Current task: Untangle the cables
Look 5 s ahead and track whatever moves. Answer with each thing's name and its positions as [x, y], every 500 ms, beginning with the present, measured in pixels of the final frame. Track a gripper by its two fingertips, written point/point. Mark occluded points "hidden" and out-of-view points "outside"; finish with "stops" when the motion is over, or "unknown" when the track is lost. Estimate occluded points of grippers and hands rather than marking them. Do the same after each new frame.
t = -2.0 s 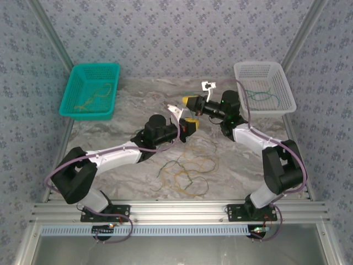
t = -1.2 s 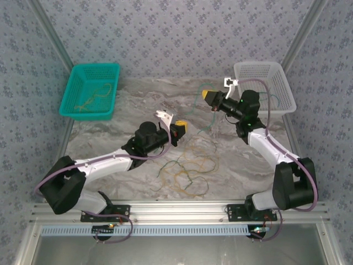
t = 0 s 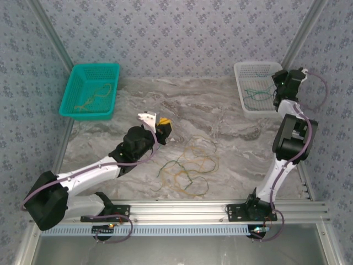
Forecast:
green cable: [266, 86] [259, 87] [257, 93] stops
green cable: [152, 137] [152, 137] [152, 137] [152, 137] [152, 137] [152, 138] [153, 137] [155, 131] [160, 121] [167, 117] [169, 117]
yellow cable: [153, 144] [153, 144] [153, 144] [153, 144] [153, 144] [154, 144] [155, 143] [158, 139] [168, 135] [171, 132] [172, 132]
robot's left gripper: [166, 120]/[170, 121] [162, 119]/[169, 121] [147, 118]/[161, 119] [159, 128]/[168, 129] [164, 135]/[168, 135] [162, 140]/[164, 140] [162, 140]/[163, 140] [161, 123]/[161, 123] [164, 118]/[164, 118] [171, 119]/[171, 119] [173, 122]/[174, 122]
robot's right gripper: [280, 72]/[280, 73] [263, 73]/[270, 83] [228, 86]/[242, 91] [205, 132]/[218, 128] [204, 134]/[219, 129] [207, 132]/[222, 128] [210, 130]/[225, 127] [211, 129]/[226, 127] [203, 134]/[217, 127] [180, 142]/[191, 124] [171, 132]/[177, 117]

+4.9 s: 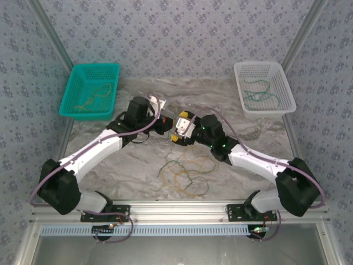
green cable: [170, 118] [167, 115] [167, 116] [178, 124] [181, 126] [184, 127] [185, 128] [184, 129] [182, 130] stops
robot's left gripper: [174, 122]/[174, 122] [170, 121]/[170, 121] [171, 126]/[172, 127] [178, 137]/[178, 138] [181, 142]/[181, 142] [181, 142]/[181, 142] [180, 141]/[181, 141] [177, 135]/[182, 144] [152, 119]/[164, 129] [155, 128]/[168, 141] [140, 110]/[151, 119]
robot's right gripper: [172, 134]/[180, 116] [173, 128]/[174, 126] [190, 119]/[201, 107] [195, 105]/[205, 104] [178, 112]/[188, 102] [171, 111]/[176, 102] [173, 105]/[173, 105] [181, 97]/[181, 97] [185, 98]/[185, 98] [188, 92]/[188, 92] [187, 103]/[187, 103]

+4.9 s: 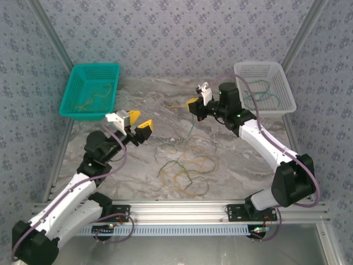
green cable: [180, 130] [178, 133] [175, 136] [172, 138] [172, 137] [173, 136] [174, 135] [174, 133] [173, 132] [180, 128] [197, 121]
yellow cable: [173, 134] [172, 135] [171, 137] [170, 138] [169, 138] [170, 136] [171, 134] [169, 133] [166, 132] [160, 130] [147, 126]
robot's left gripper: [140, 113]/[151, 120] [148, 107]/[159, 112] [157, 98]/[167, 104] [172, 106]/[174, 108] [173, 105]/[173, 106] [170, 104]/[170, 104] [171, 106]/[171, 106] [171, 106]/[172, 106] [169, 105]/[170, 105] [140, 107]/[140, 107] [119, 111]/[119, 111]
robot's right gripper: [187, 104]/[187, 104] [181, 107]/[181, 107] [175, 113]/[175, 112] [174, 110]/[174, 109] [174, 108]/[176, 105] [172, 126]/[179, 113] [170, 138]/[178, 122] [170, 132]/[176, 119] [173, 120]/[174, 119] [193, 108]/[193, 107] [217, 105]/[217, 105]

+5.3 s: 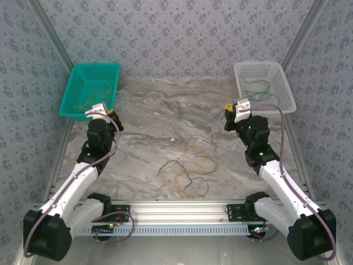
green cable: [207, 118] [228, 104] [241, 99] [254, 93] [257, 93] stops
yellow cable: [127, 135] [129, 136] [131, 137] [134, 139] [140, 140] [146, 142] [152, 144] [151, 144] [150, 145] [144, 140] [127, 109]
robot's left gripper: [112, 111]/[113, 111] [123, 115]/[123, 115] [129, 119]/[130, 119] [116, 131]/[117, 131] [118, 133]/[120, 132] [145, 135]/[151, 134] [160, 121]/[174, 121] [167, 133]/[180, 134] [175, 133]/[175, 133] [155, 118]/[155, 118] [135, 80]/[136, 80]
robot's right gripper: [227, 106]/[227, 106] [249, 100]/[249, 100] [279, 95]/[279, 95] [268, 88]/[275, 96] [245, 90]/[258, 97] [242, 103]/[255, 109] [234, 110]/[247, 114] [232, 114]/[245, 117] [233, 115]/[246, 118] [229, 122]/[241, 125] [225, 124]/[237, 126]

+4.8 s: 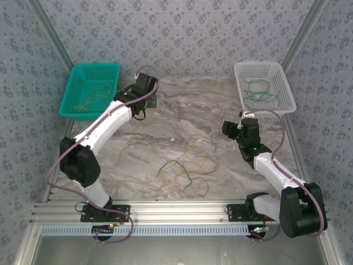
yellow cable: [134, 131] [113, 86] [76, 75] [81, 80] [76, 63] [84, 77] [94, 95] [96, 100] stops
robot's left gripper: [146, 98]/[146, 98] [99, 46]/[100, 46] [55, 36]/[56, 36] [75, 58]/[75, 58] [47, 6]/[48, 6] [66, 37]/[67, 37] [90, 82]/[91, 82] [93, 95]/[94, 95] [82, 89]/[98, 85] [99, 107]/[118, 103] [159, 141]/[170, 145]
robot's right gripper: [227, 123]/[239, 125] [224, 123]/[237, 125] [223, 124]/[235, 125] [222, 124]/[235, 125] [222, 124]/[234, 126] [222, 124]/[234, 126] [222, 124]/[234, 126] [222, 124]/[234, 126] [221, 123]/[234, 125] [216, 124]/[229, 124] [209, 136]/[219, 137]

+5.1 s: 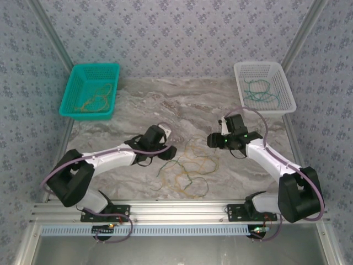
green cable: [177, 172] [176, 171] [169, 164] [162, 158] [161, 157] [161, 157] [163, 158] [164, 157] [167, 156] [169, 153] [167, 140]
yellow cable: [184, 158] [183, 157] [177, 151] [172, 146] [171, 145] [171, 145] [174, 140] [177, 131] [183, 115] [184, 106] [184, 70]
yellow cable: [196, 173] [196, 173] [192, 172] [187, 171] [186, 171] [185, 169] [185, 167] [186, 165] [187, 164] stops
robot's left gripper: [162, 146]/[174, 150] [165, 157]/[172, 161] [159, 154]/[164, 156] [143, 145]/[153, 147] [137, 137]/[151, 138] [139, 138]/[153, 139] [139, 138]/[153, 139] [142, 131]/[156, 133] [143, 127]/[158, 129] [154, 124]/[171, 130] [171, 102]/[185, 109]
robot's right gripper: [209, 141]/[220, 142] [206, 143]/[217, 140] [208, 144]/[219, 144] [199, 155]/[209, 153] [195, 141]/[208, 139] [199, 138]/[199, 138] [201, 126]/[201, 126] [204, 108]/[204, 108] [202, 85]/[202, 85] [197, 84]/[197, 84] [194, 47]/[195, 47]

